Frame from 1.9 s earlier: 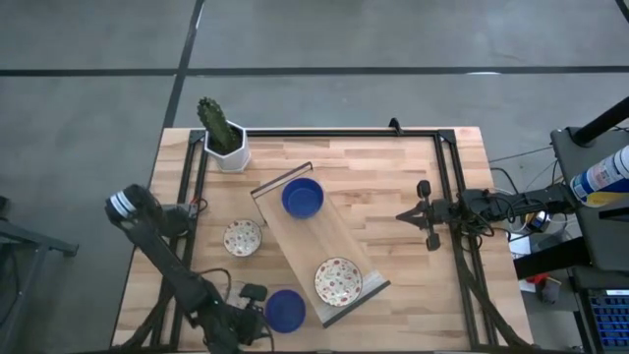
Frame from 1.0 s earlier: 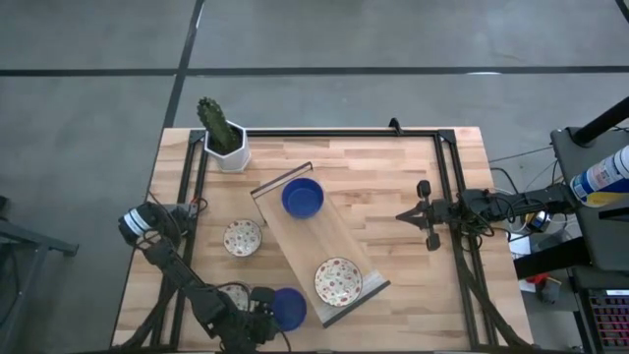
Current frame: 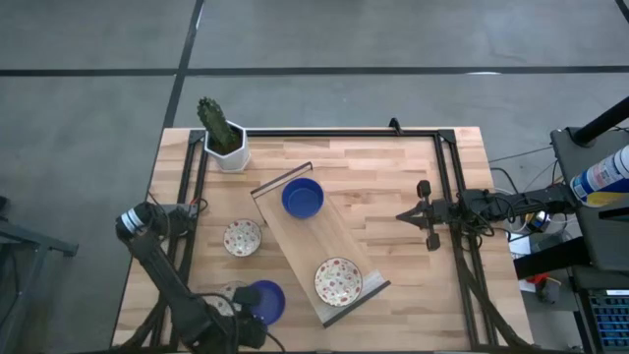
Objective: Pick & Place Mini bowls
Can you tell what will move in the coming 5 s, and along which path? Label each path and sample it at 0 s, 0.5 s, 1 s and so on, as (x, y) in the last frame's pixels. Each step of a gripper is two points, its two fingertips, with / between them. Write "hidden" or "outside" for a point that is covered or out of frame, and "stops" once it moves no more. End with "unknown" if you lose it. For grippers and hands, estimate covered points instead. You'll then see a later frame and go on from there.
blue mini bowl: (263, 302) (279, 262) (294, 222) (310, 182) (297, 184) (294, 183) (301, 184) (304, 193) (298, 196) stops
robot's left gripper: (262, 327)/(261, 327) (260, 292)/(260, 292) (292, 236)/(292, 236) (314, 204)/(314, 204) (301, 203)/(301, 203) (299, 204)/(299, 204) (311, 205)/(311, 205) (307, 209)/(307, 209) (303, 211)/(303, 211) (303, 208)/(303, 214) (282, 239)/(282, 245)

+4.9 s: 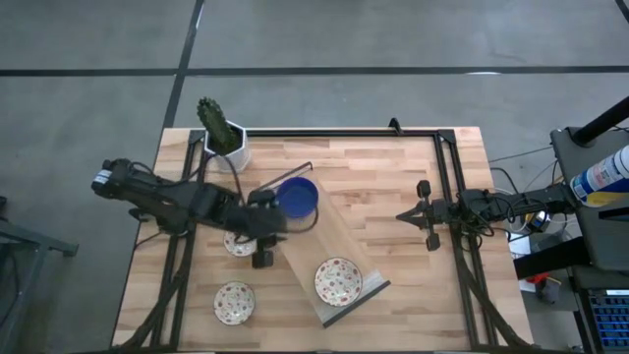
robot's left gripper: (288, 231)/(288, 237) (261, 247)/(262, 252) (247, 244)/(248, 249) (248, 248)/(249, 253) (251, 253)/(252, 258) (252, 253)/(253, 258) (249, 252)/(250, 257) (246, 251)/(247, 253) (246, 251)/(246, 251) (249, 260)/(249, 260) (247, 274)/(247, 274)

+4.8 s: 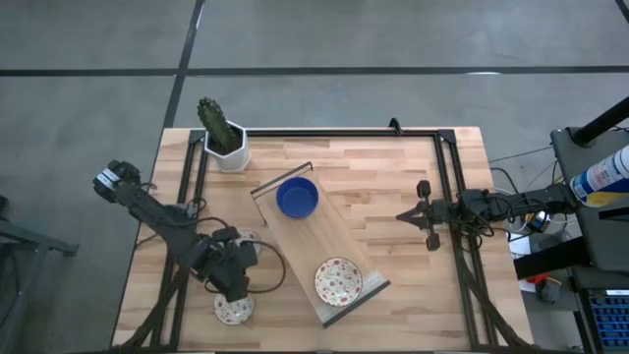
white floral mini bowl: (242, 247) (254, 254) (269, 260) (294, 266) (318, 272) (332, 273) (335, 273) stops
robot's left gripper: (247, 266)/(247, 267) (250, 282)/(250, 282) (269, 282)/(269, 283) (298, 290)/(298, 290) (311, 290)/(311, 290) (314, 290)/(314, 290) (318, 287)/(318, 288) (319, 286)/(319, 287) (321, 285)/(318, 288) (319, 279)/(316, 281) (322, 280)/(319, 283)

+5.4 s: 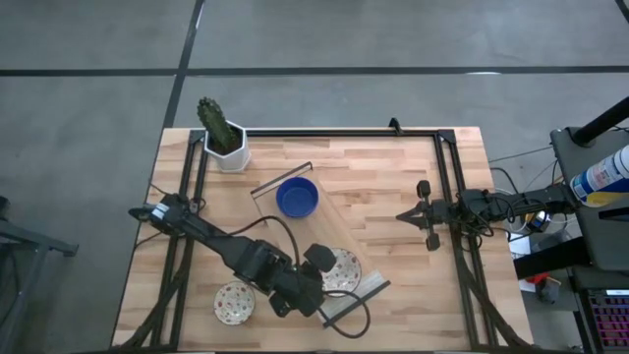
robot's left gripper: (322, 280)/(319, 283) (319, 271)/(316, 275) (285, 280)/(284, 284) (255, 304)/(255, 309) (245, 322)/(245, 327) (239, 319)/(240, 323) (241, 325)/(241, 329) (241, 321)/(242, 325) (236, 315)/(237, 319) stops

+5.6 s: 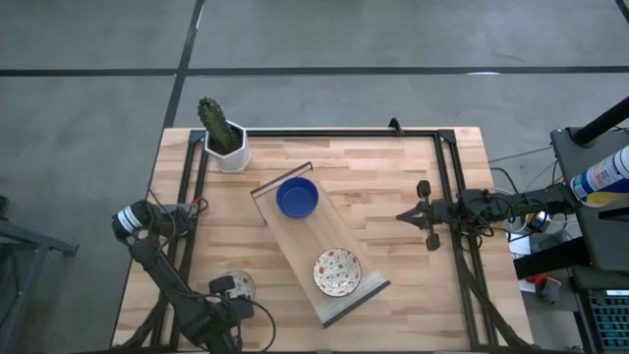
white floral mini bowl: (235, 291) (234, 293) (232, 287) (244, 277) (270, 271) (296, 265) (319, 259) (336, 252) (334, 262) (334, 268) (335, 269)
robot's left gripper: (239, 312)/(239, 313) (238, 312)/(238, 312) (235, 307)/(235, 307) (245, 300)/(245, 300) (256, 295)/(256, 295) (278, 281)/(278, 281) (317, 276)/(317, 276) (325, 269)/(325, 269) (317, 286)/(317, 286) stops

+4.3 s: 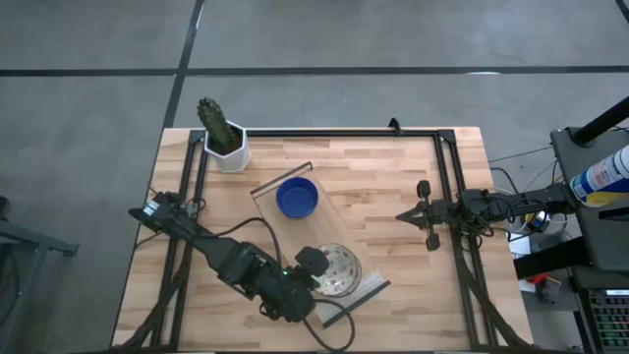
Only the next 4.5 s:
robot's left gripper: (318, 283)/(318, 283) (317, 284)/(317, 284) (319, 283)/(318, 285) (321, 281)/(319, 284) (321, 277)/(317, 281) (322, 276)/(319, 280) (324, 276)/(320, 281) (301, 259)/(301, 260) (268, 287)/(268, 287) (234, 255)/(234, 255)

